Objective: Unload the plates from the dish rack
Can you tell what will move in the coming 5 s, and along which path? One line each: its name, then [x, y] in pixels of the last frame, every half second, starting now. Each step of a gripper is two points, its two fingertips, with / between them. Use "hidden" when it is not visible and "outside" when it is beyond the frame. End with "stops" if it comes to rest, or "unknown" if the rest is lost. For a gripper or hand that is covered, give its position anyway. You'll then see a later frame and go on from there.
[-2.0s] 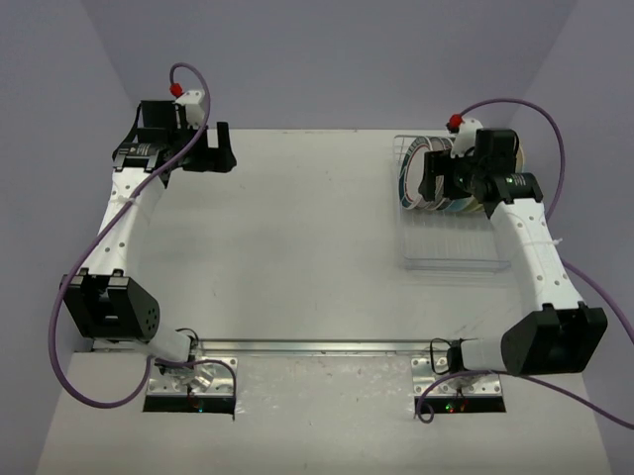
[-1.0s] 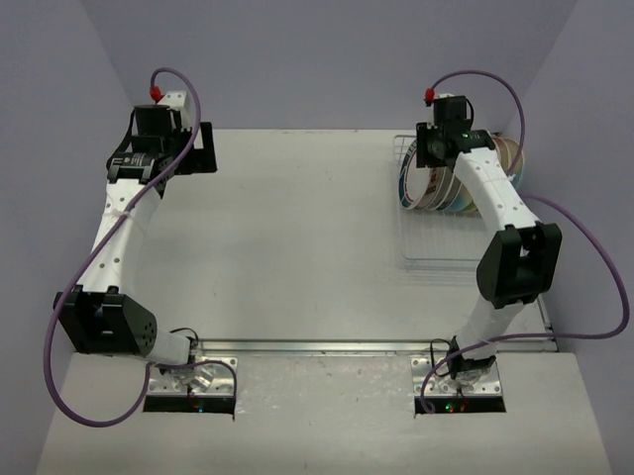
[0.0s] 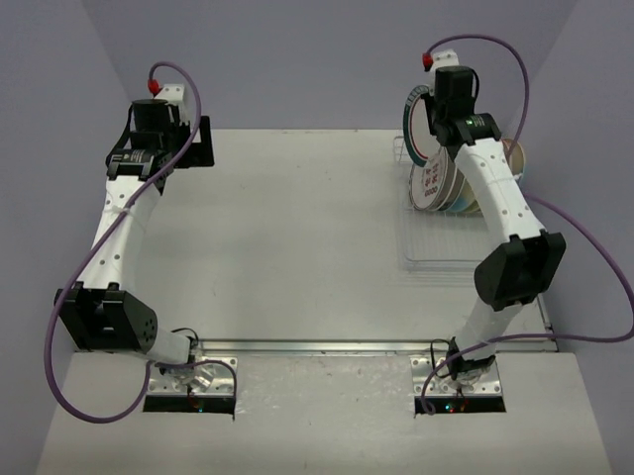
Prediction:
white plate with green and red rim: [421, 126] [341, 153] [300, 156] [221, 126] [205, 151] [192, 173] stops
white plate with red characters: [428, 176] [428, 176] [428, 176] [428, 176] [428, 176] [428, 176] [428, 176] [428, 176] [428, 176] [426, 167] [411, 125]
robot's left gripper: [171, 151]/[210, 153] [272, 157]/[288, 163] [280, 166]/[280, 166] [193, 142]/[193, 142] [191, 183]/[191, 183] [179, 192]/[181, 189] [164, 194]/[177, 179] [179, 153]/[205, 153] [180, 152]/[207, 155] [182, 151]/[210, 154] [223, 128]/[250, 137]
robot's right gripper: [445, 118]/[445, 118] [358, 139]/[358, 139] [339, 146]/[340, 146] [366, 143]/[393, 146] [397, 148]/[426, 151] [414, 155]/[447, 157] [425, 151]/[458, 153] [434, 161]/[456, 159] [433, 169]/[446, 168] [440, 159]/[441, 158] [437, 115]/[437, 115]

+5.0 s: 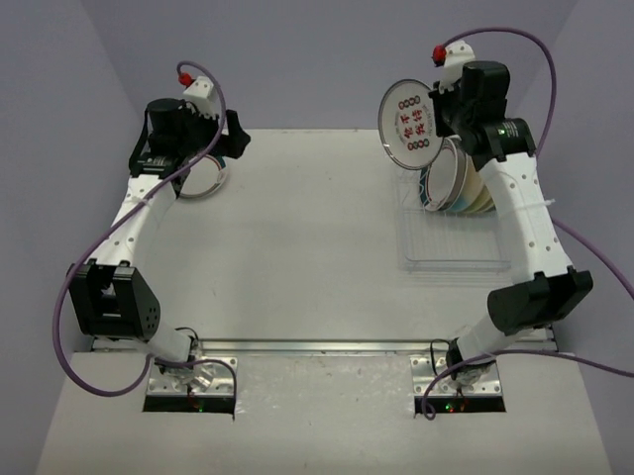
white plate with red characters: [411, 125] [317, 173] [310, 173] [318, 179] [307, 169] [235, 132] [197, 153] [188, 169] [189, 173] [192, 172] [195, 171]
robot's left gripper: [223, 128]/[250, 138] [275, 146]/[283, 149] [270, 166]/[278, 169] [260, 150]/[264, 155] [273, 175]/[275, 177] [227, 154]/[227, 154] [178, 170]/[178, 170] [171, 183]/[176, 175] [149, 160]/[173, 149] [196, 142]/[229, 148] [194, 142]/[228, 148]
robot's right gripper: [436, 115]/[436, 115] [346, 154]/[346, 153] [339, 151]/[339, 151] [348, 162]/[348, 162] [337, 150]/[337, 150] [346, 138]/[370, 136] [399, 153]/[431, 156] [405, 158]/[438, 158] [425, 156]/[456, 154] [440, 160]/[459, 158] [439, 162]/[456, 160]

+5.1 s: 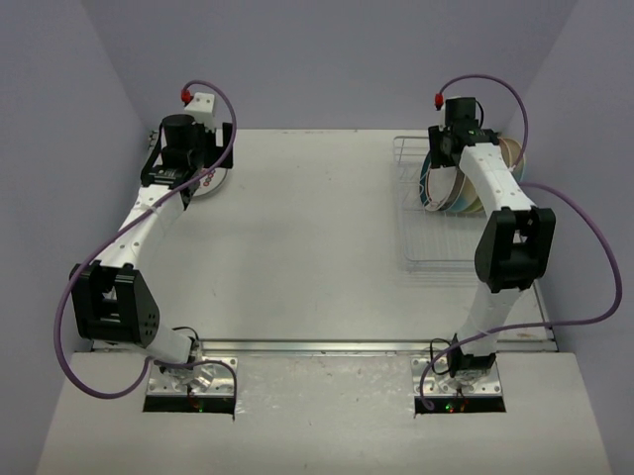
white plate with green and red rim: [438, 176] [438, 175] [426, 167] [398, 147] [361, 151] [336, 159] [322, 158] [264, 159] [192, 161] [188, 170] [188, 172]
robot's left gripper: [194, 142]/[228, 148] [191, 143]/[228, 149] [201, 137]/[237, 142] [258, 121]/[278, 133] [286, 158]/[288, 165] [291, 161]/[293, 168] [300, 172]/[300, 172] [205, 140]/[206, 139] [185, 175]/[185, 175] [176, 184]/[187, 169] [154, 170]/[185, 160]
robot's right gripper: [439, 163]/[456, 161] [445, 161]/[447, 161] [455, 154]/[456, 154] [442, 121]/[443, 121] [370, 140]/[370, 140] [354, 142]/[355, 142] [339, 143]/[341, 143] [374, 125]/[397, 133] [395, 139]/[424, 142] [396, 144]/[425, 147] [402, 144]/[433, 146]

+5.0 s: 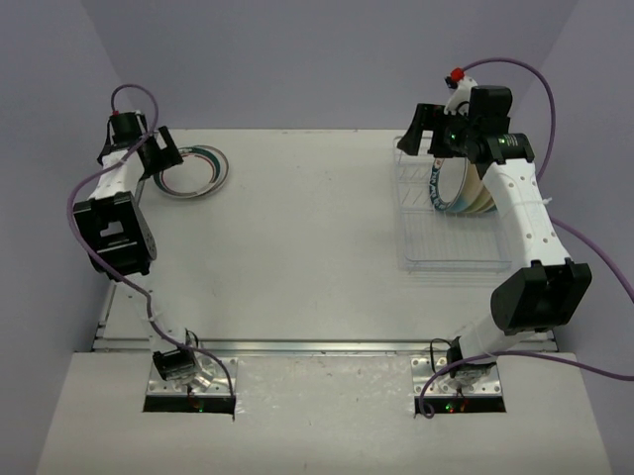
white plate with lettered green rim: [449, 176] [449, 176] [449, 176] [449, 176] [448, 174] [453, 162] [446, 135] [380, 139] [347, 149] [323, 157] [267, 133]
robot's left gripper: [154, 174]/[183, 163] [187, 135]/[223, 142] [209, 127]/[246, 140] [205, 131]/[242, 144] [204, 133]/[240, 145] [205, 133]/[241, 144] [215, 121]/[252, 133] [284, 140]/[295, 157] [291, 143]/[296, 157] [300, 155]/[301, 159] [257, 149]/[257, 149]
robot's right gripper: [401, 144]/[432, 146] [431, 146]/[466, 145] [440, 165]/[472, 165] [445, 174]/[467, 175] [457, 171]/[460, 171] [463, 161]/[466, 161] [464, 132]/[467, 132] [395, 133]/[397, 132] [362, 145]/[363, 144] [337, 153]/[339, 152] [337, 141]/[355, 139]

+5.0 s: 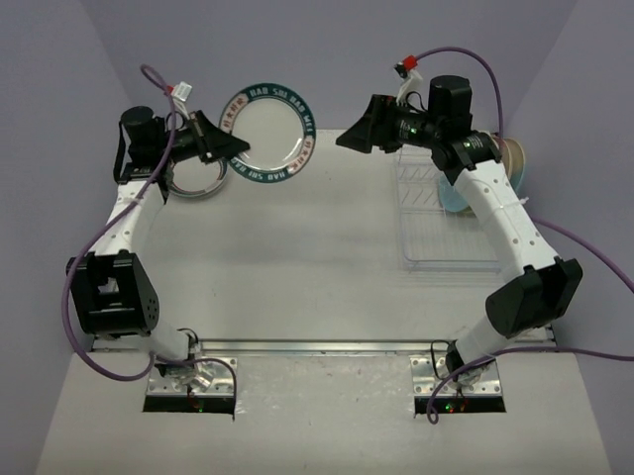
white plate with lettered green rim: [267, 133] [209, 133] [188, 151] [193, 169] stops
robot's left gripper: [249, 145]/[249, 145] [181, 139]/[182, 138] [180, 163]/[182, 161] [173, 189]/[190, 168] [169, 191]/[197, 181] [211, 117]/[249, 130] [230, 127]/[266, 143] [227, 129]/[263, 145] [227, 132]/[263, 147] [234, 140]/[269, 154] [240, 143]/[274, 156]
robot's right gripper: [339, 139]/[359, 138] [386, 148]/[414, 151] [398, 156]/[429, 158] [396, 159]/[426, 161] [395, 159]/[424, 161] [437, 154]/[471, 156] [464, 165]/[492, 167] [463, 164]/[487, 165] [460, 169]/[481, 170] [462, 166]/[465, 167] [466, 161]/[470, 161]

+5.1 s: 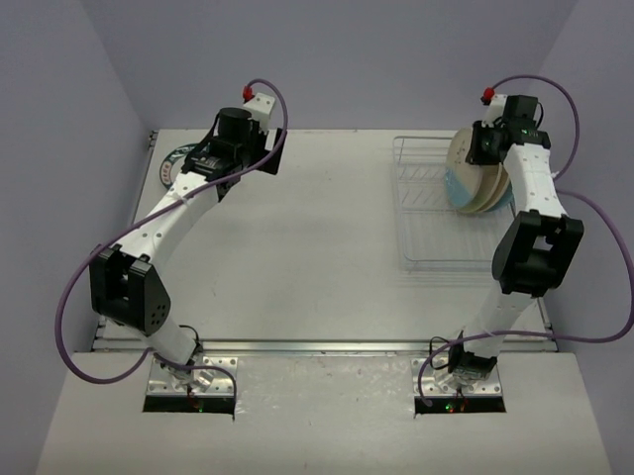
cream and blue plate with leaf sprig: [464, 167] [462, 148] [425, 143] [375, 148] [342, 156] [301, 162] [285, 177] [273, 166] [277, 165] [279, 171] [279, 173]
robot's left gripper: [241, 142]/[275, 156] [250, 140]/[281, 154] [284, 153]/[295, 160] [312, 165]/[319, 169] [326, 174]/[326, 174] [285, 155]/[285, 155] [275, 172]/[276, 170] [263, 158]/[264, 157] [264, 167]/[271, 161] [259, 170]/[276, 164] [240, 165]/[263, 162]
robot's right gripper: [468, 158]/[472, 158] [477, 135]/[481, 135] [433, 133]/[436, 133] [371, 140]/[373, 141] [362, 141]/[364, 141] [404, 122]/[424, 133] [420, 141]/[446, 145] [423, 158]/[452, 159] [422, 161]/[452, 162] [423, 164]/[453, 165] [431, 160]/[464, 162]

